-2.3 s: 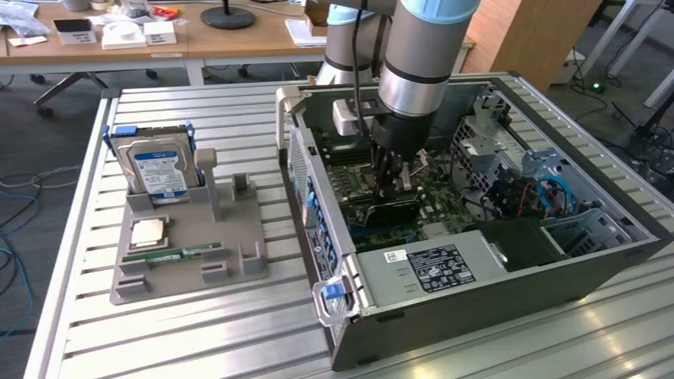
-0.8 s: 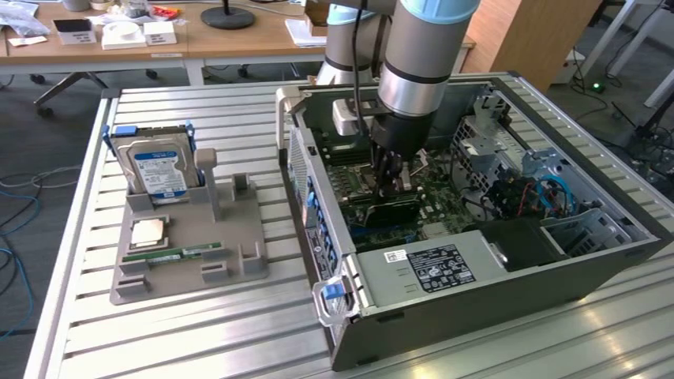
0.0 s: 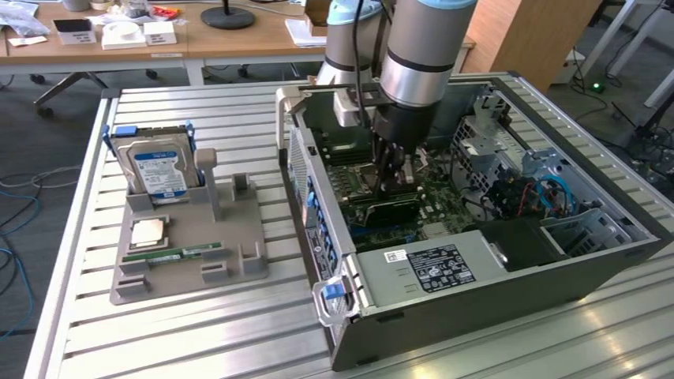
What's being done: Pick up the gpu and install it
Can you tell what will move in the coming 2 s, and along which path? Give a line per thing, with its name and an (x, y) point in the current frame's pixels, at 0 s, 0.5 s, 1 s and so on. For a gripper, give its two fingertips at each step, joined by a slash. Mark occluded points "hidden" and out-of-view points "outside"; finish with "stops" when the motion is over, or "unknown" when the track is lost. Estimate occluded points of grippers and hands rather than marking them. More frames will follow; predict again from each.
gripper: (381, 195)/(381, 195) (383, 189)/(383, 189) (385, 181)/(385, 181) (388, 171)/(388, 171) (389, 168)/(389, 169)

